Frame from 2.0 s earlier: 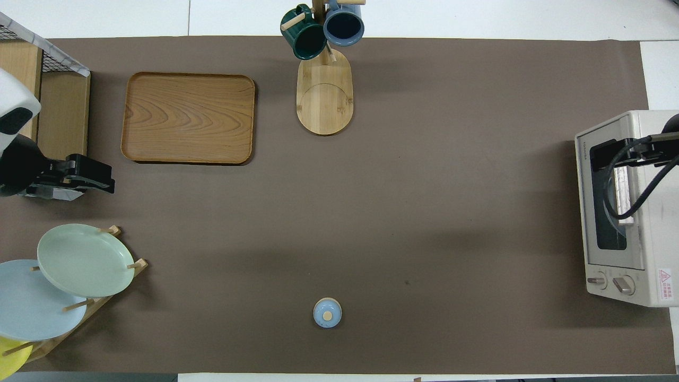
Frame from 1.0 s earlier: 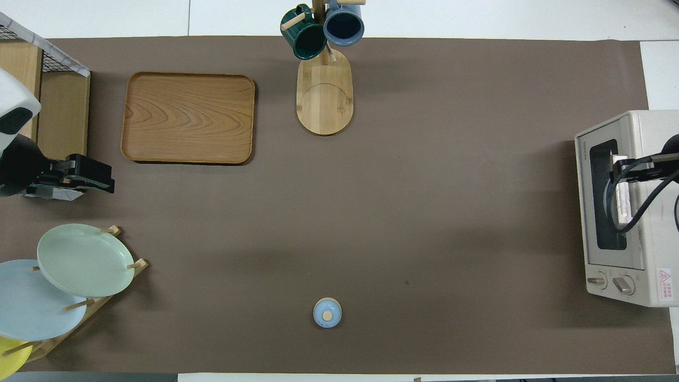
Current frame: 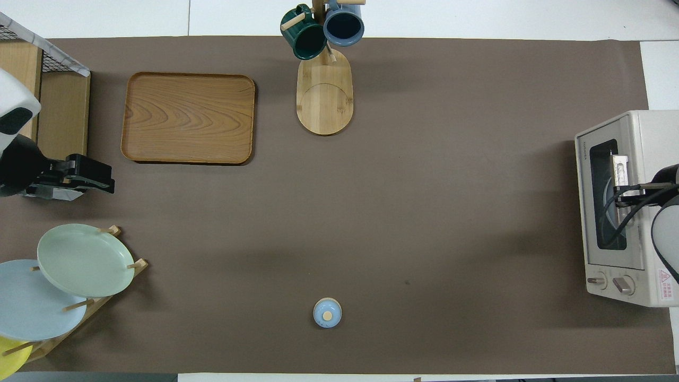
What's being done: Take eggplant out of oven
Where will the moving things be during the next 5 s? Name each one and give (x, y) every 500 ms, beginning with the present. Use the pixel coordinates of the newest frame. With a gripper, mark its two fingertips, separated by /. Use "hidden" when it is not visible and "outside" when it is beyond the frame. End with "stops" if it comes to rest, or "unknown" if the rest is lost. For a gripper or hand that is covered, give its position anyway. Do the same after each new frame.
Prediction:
toaster oven door: (610, 194) (605, 194) (579, 195) (567, 197) (554, 199) stops
light blue plate: hidden hidden (628, 199) hidden hidden hidden (602, 205) (602, 199) (601, 191) hidden (355, 193)
dark purple eggplant: hidden hidden hidden hidden hidden hidden hidden (609, 195) hidden hidden (367, 194)
robot's right gripper: (622, 201)/(622, 201) (614, 203)/(613, 203) (560, 204)/(559, 204) (519, 196)/(519, 196) (509, 198)/(508, 198) (501, 195)/(501, 195) (573, 195)/(547, 191) (572, 205)/(552, 204) (564, 200)/(562, 200) (457, 184)/(456, 184) (316, 196)/(315, 196)

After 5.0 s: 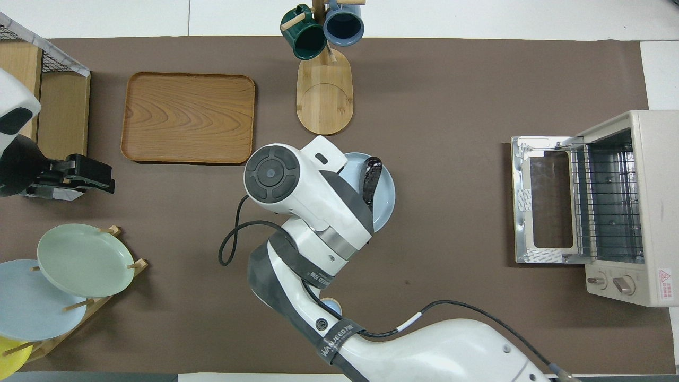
toaster oven door: (552, 199) (552, 199) (552, 199) (552, 199) (552, 199) (552, 199) (575, 196) (602, 194) (608, 194) stops
light blue plate: (355, 193) (341, 198) stops
dark purple eggplant: (368, 194) (353, 198) hidden (336, 201) (336, 201) (336, 201) (336, 201) (336, 201) (336, 201) (334, 199) (324, 191)
robot's left gripper: (105, 184)/(47, 190) (105, 184)/(47, 190) (105, 184)/(47, 190) (109, 185)/(50, 190) (178, 183)/(124, 187) (308, 185)/(265, 189) (349, 197)/(311, 201) (359, 204)/(322, 208) (359, 207)/(325, 210) (349, 209)/(336, 210) (317, 176)/(307, 178)
robot's right gripper: (319, 196)/(318, 196) (307, 195)/(300, 195) (352, 178)/(347, 179) (467, 197)/(467, 197) (508, 202)/(507, 202) (510, 202)/(510, 202) (556, 188)/(556, 188) (618, 185)/(617, 185) (623, 171)/(598, 178) (639, 157)/(586, 166) (632, 155)/(579, 164)

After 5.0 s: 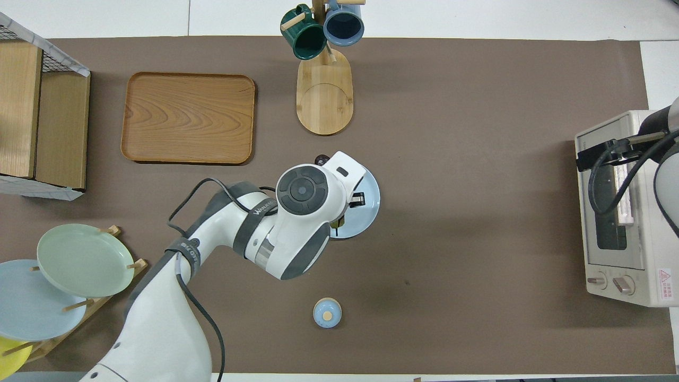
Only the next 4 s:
dark purple eggplant: (330, 194) (221, 129) (177, 108) (181, 103) (185, 108) stops
robot's left gripper: (322, 180)/(312, 182) (229, 136)/(219, 139) (185, 111)/(176, 113) (189, 103)/(180, 104) (190, 116)/(181, 116) (176, 105)/(139, 107) (112, 138)/(60, 140) (114, 189)/(61, 193) (102, 187)/(46, 190)
robot's right gripper: (631, 155)/(578, 164) (638, 159)/(585, 167) (645, 159)/(591, 167) stops

